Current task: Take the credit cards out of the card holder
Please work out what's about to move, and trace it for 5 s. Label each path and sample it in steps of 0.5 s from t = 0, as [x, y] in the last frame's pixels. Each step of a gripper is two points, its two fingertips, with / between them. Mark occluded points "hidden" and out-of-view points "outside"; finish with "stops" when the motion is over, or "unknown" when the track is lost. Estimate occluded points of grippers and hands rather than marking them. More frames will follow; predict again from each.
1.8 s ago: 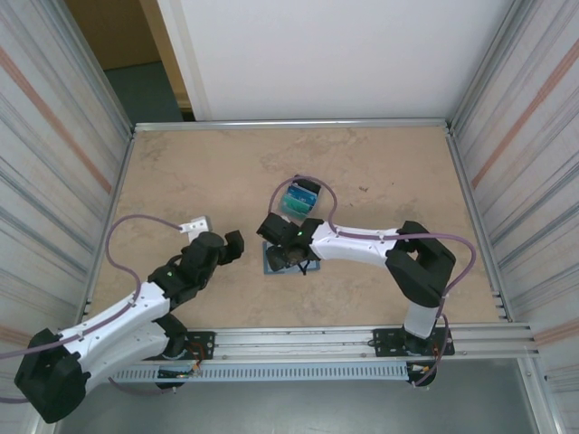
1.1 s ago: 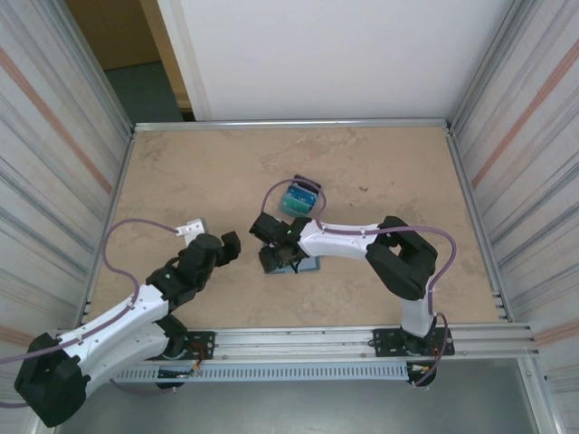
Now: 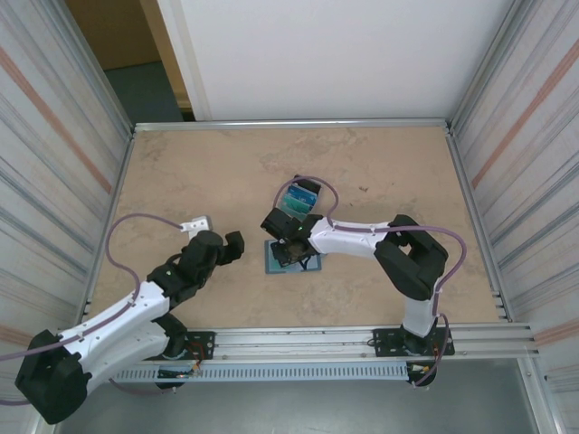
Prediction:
teal credit card: [280, 257] [281, 257] [283, 257] [286, 258] [287, 258] [287, 257] [289, 257] [289, 256] [289, 256] [291, 256] [295, 255]
robot's left gripper: [204, 242]/[234, 233] [209, 237]/[239, 229] [218, 233]/[249, 228] [238, 233]/[269, 235] [244, 239]/[276, 244] [245, 244]/[275, 250] stops
robot's right gripper: [282, 254]/[287, 253] [289, 250]/[296, 248] [304, 250]/[311, 248] [316, 246]/[324, 245] [321, 236]/[327, 236] [302, 244]/[306, 244] [296, 248]/[300, 248] [296, 251]/[299, 252] [295, 252]/[296, 252] [298, 251]/[298, 251] [302, 250]/[303, 250]

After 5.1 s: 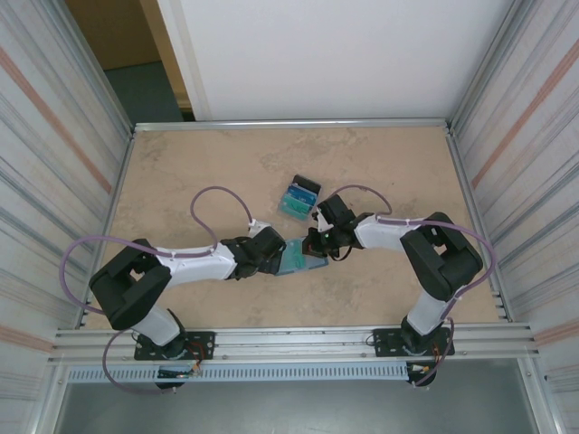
teal credit card: [295, 255] [297, 255] [299, 254] [301, 253] [301, 253] [302, 253] [302, 253] [301, 253] [298, 251] [296, 250] [305, 249]
robot's left gripper: [243, 246]/[273, 253] [247, 240]/[277, 248] [255, 238]/[285, 249] stops
robot's right gripper: [303, 250]/[303, 250] [307, 249]/[307, 249] [309, 250]/[309, 250] [314, 245]/[314, 245] [308, 247]/[312, 248] [305, 248]/[310, 250] [306, 248]/[312, 250] [306, 249]/[310, 251] [301, 247]/[304, 248] [299, 246]/[299, 246] [310, 244]/[310, 244]

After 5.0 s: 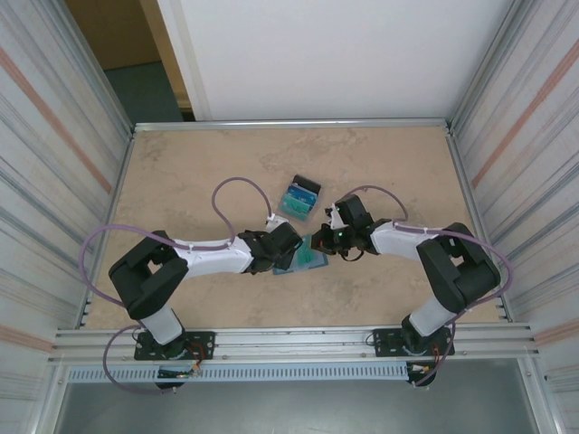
teal credit card: [305, 249] [314, 238] [312, 213] [302, 196] [298, 197] [296, 200] [295, 204] hidden [295, 205] stops
robot's left gripper: [255, 237]/[284, 248] [256, 233]/[284, 247] [240, 231]/[271, 238] [232, 237]/[264, 238] [230, 238]/[262, 239] [230, 238]/[262, 238] [227, 237]/[259, 237] [213, 240]/[244, 234] [211, 245]/[241, 237] stops
robot's right gripper: [311, 244]/[311, 244] [322, 239]/[322, 239] [317, 202]/[318, 202] [305, 187]/[306, 187] [300, 191]/[300, 191] [294, 200]/[297, 196] [296, 199]/[302, 194] [293, 238]/[300, 234] [277, 261]/[287, 257] stops

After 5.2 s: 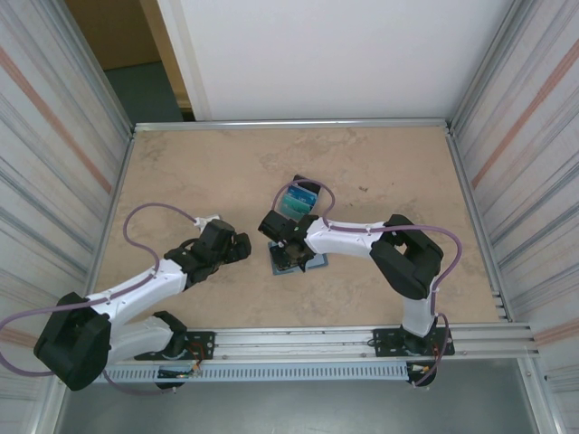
blue card holder: [298, 255] [298, 255] [307, 254] [310, 254] [313, 253] [315, 253] [317, 253] [318, 252] [317, 252] [313, 252] [309, 252]
teal credit card: hidden hidden [293, 256] [296, 255] [299, 254] [302, 254] [304, 253] [306, 252] [304, 253] [301, 253] [297, 254]
robot's left gripper: [212, 246]/[242, 238] [214, 246]/[244, 240] [232, 238]/[263, 236] [253, 241]/[283, 246] [260, 243]/[289, 250] [260, 243]/[290, 250] [261, 242]/[291, 249] [281, 234]/[310, 244] [293, 238]/[321, 251] [274, 236]/[304, 245] [265, 241]/[296, 246]
robot's right gripper: [282, 260]/[289, 258] [287, 258]/[287, 257] [298, 254]/[298, 254] [304, 254]/[304, 254] [303, 254]/[303, 254] [310, 253]/[312, 254] [327, 247]/[336, 248] [344, 241]/[354, 244] [361, 235]/[370, 238] [355, 242]/[361, 244] [330, 240]/[334, 241]

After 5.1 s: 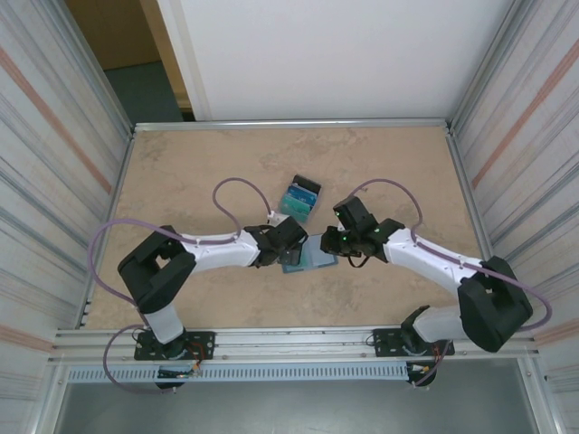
robot's left gripper: [262, 242]/[293, 247] [254, 240]/[285, 244] [249, 246]/[280, 250] [250, 242]/[281, 246] [251, 240]/[282, 244] [251, 241]/[282, 245] [250, 241]/[281, 245] [250, 246]/[281, 248] [248, 248]/[278, 250] stops
robot's right gripper: [323, 242]/[327, 243] [305, 242]/[309, 243] [300, 247]/[304, 248] [299, 247]/[303, 248] [297, 244]/[300, 245] [302, 250]/[304, 250] [300, 249]/[302, 250] [301, 248]/[303, 248] [299, 247]/[302, 249] stops

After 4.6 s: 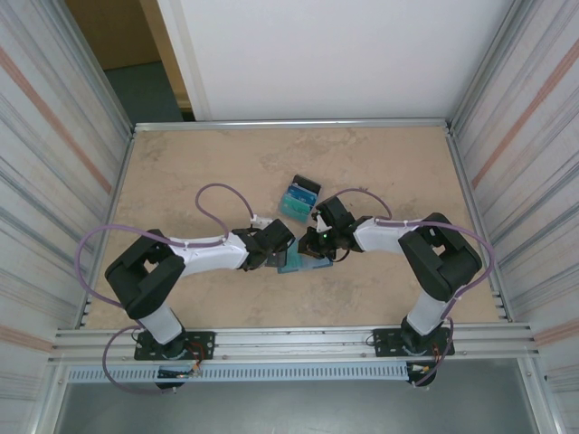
teal credit card: [289, 255] [289, 255] [289, 256] [291, 256] [295, 255] [298, 255] [302, 255] [304, 255] [305, 254] [306, 253] [303, 237]
robot's left gripper: [247, 248]/[278, 250] [246, 248]/[277, 251] [245, 248]/[276, 251] [245, 248]/[276, 251] [245, 248]/[276, 251] [247, 243]/[278, 249] [257, 242]/[287, 250] [259, 242]/[289, 250] [259, 242]/[289, 250] [259, 242]/[289, 249] [254, 236]/[283, 247]
robot's right gripper: [298, 249]/[300, 250] [296, 250]/[298, 251] [296, 252]/[296, 252] [298, 251]/[298, 252] [305, 251]/[305, 251] [307, 251]/[307, 251] [309, 252]/[309, 252] [309, 250]/[310, 250] [300, 247]/[303, 248] [307, 247]/[307, 248] [317, 241]/[318, 242]

